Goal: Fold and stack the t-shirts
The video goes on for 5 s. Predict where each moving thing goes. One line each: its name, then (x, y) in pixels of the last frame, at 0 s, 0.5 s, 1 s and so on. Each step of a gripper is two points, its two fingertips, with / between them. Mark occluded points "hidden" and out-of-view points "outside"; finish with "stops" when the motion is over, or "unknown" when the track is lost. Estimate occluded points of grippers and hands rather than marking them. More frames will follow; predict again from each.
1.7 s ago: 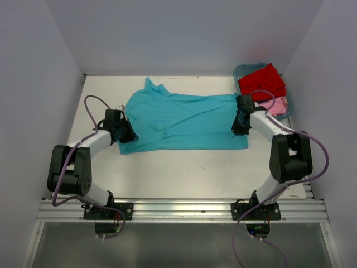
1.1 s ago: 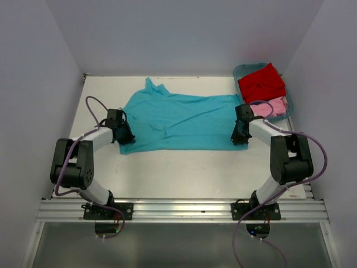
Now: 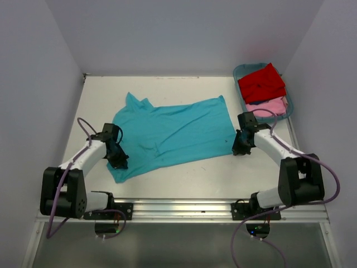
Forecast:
robot's left gripper: (127, 167)/(127, 167) (120, 123)/(132, 115) (121, 97)/(133, 92) (122, 96)/(131, 92) (132, 94)/(138, 91) (130, 97)/(132, 96) (129, 94)/(130, 94) (129, 87)/(129, 86) (130, 93)/(131, 92) stops
robot's right gripper: (234, 154)/(234, 154) (224, 119)/(236, 122) (219, 117)/(230, 120) (220, 120)/(230, 122) (221, 121)/(230, 123) (222, 122)/(230, 124) (227, 120)/(227, 120) (217, 95)/(225, 98) (219, 95)/(226, 96) (222, 97)/(228, 98) (224, 98)/(224, 98)

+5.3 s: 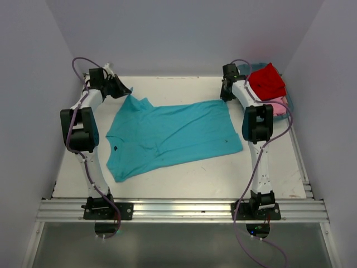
turquoise t-shirt: (170, 136) (170, 136) (170, 141) (171, 145) (172, 146) (172, 146) (172, 146) (172, 146) (172, 142) (172, 137) (166, 135)
robot's left gripper: (131, 92)/(131, 92) (126, 96)/(126, 96) (119, 111)/(119, 111) (117, 132)/(117, 132) (119, 142)/(119, 142) (114, 150)/(123, 147) (112, 137)/(124, 131) (125, 134)/(125, 134) (129, 144)/(129, 144) (130, 127)/(130, 127) (137, 108)/(137, 108)
robot's right gripper: (226, 100)/(226, 100) (231, 98)/(231, 98) (235, 112)/(235, 112) (236, 118)/(236, 118) (236, 124)/(236, 124) (235, 125)/(238, 126) (233, 116)/(234, 116) (225, 122)/(225, 122) (224, 125)/(224, 125) (223, 131)/(223, 131) (205, 154)/(205, 154)

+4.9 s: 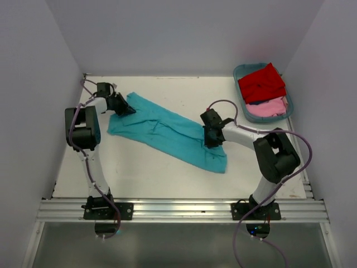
turquoise t-shirt: (166, 133) (166, 142) (172, 142) stops
robot's left gripper: (135, 112)/(135, 112) (146, 102)/(147, 101) (162, 98)/(163, 97) (154, 76)/(160, 70) (126, 81)/(138, 77) (127, 117)/(140, 115) (128, 125)/(141, 123) (128, 126)/(141, 123) stops
robot's right gripper: (208, 147)/(208, 147) (199, 174)/(199, 174) (195, 194)/(195, 194) (165, 168)/(180, 162) (176, 91)/(185, 90) (175, 97)/(183, 98) (172, 105)/(177, 106) (174, 107)/(176, 107) (174, 107)/(178, 108) (177, 107)/(180, 107) (177, 108)/(180, 108)

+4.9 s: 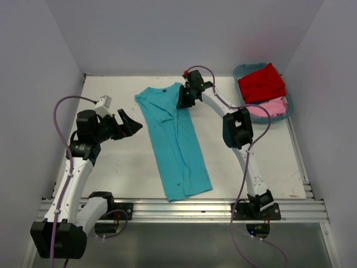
robot's left gripper: (128, 128)/(141, 125) (128, 128)/(141, 125) (128, 130)/(142, 127) (128, 131)/(142, 128) (129, 132)/(142, 129) (129, 134)/(142, 130) (131, 104)/(143, 99) (159, 94)/(164, 93) (159, 109)/(163, 109) (156, 113)/(161, 113) (155, 116)/(155, 116)
robot's right gripper: (177, 107)/(180, 108) (178, 109)/(180, 109) (178, 111)/(178, 111) (173, 112)/(173, 112) (164, 119)/(164, 119) (159, 129)/(165, 128) (165, 133)/(172, 131) (186, 127)/(192, 124) (191, 136)/(198, 134) stops

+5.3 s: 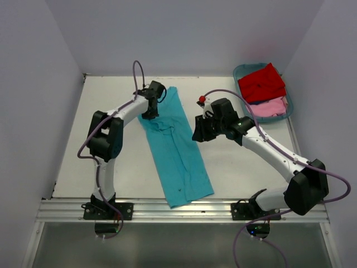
turquoise t-shirt: (173, 147) (172, 150) (172, 150) (171, 150) (171, 150) (171, 150) (170, 146) (169, 141) (169, 135) stops
robot's left gripper: (149, 119)/(149, 119) (136, 128)/(148, 125) (154, 101)/(155, 100) (150, 117)/(150, 117) (143, 123)/(143, 123) (138, 123)/(138, 123) (135, 126)/(135, 126) (142, 111)/(142, 111) (155, 98)/(155, 98) (141, 100)/(142, 100) (150, 168)/(159, 166)
robot's right gripper: (193, 138)/(197, 137) (192, 139)/(198, 137) (196, 140)/(196, 140) (195, 140)/(195, 140) (193, 140)/(193, 140) (193, 140)/(193, 140) (183, 128)/(183, 128) (187, 140)/(187, 140) (192, 139)/(192, 139) (192, 140)/(192, 140) (193, 151)/(201, 150)

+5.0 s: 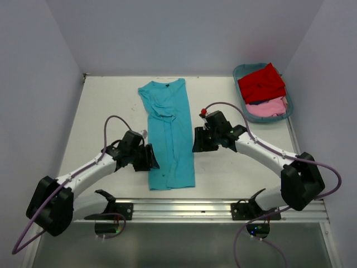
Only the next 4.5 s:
turquoise t-shirt: (169, 134) (169, 134) (169, 134) (169, 136) (169, 135) (169, 127) (168, 123) (168, 121) stops
robot's left gripper: (150, 168)/(159, 167) (145, 181)/(154, 179) (152, 184)/(160, 182) (156, 187)/(157, 187) (158, 182)/(158, 182) (153, 163)/(153, 163) (152, 143)/(153, 143) (155, 136)/(156, 136) (135, 109)/(153, 105) (151, 120)/(152, 120)
robot's right gripper: (193, 151)/(201, 150) (191, 174)/(198, 174) (190, 180)/(195, 180) (191, 185)/(191, 185) (195, 185)/(195, 185) (185, 153)/(185, 153) (188, 141)/(188, 141) (189, 134)/(189, 134) (179, 109)/(196, 110) (191, 117)/(191, 117)

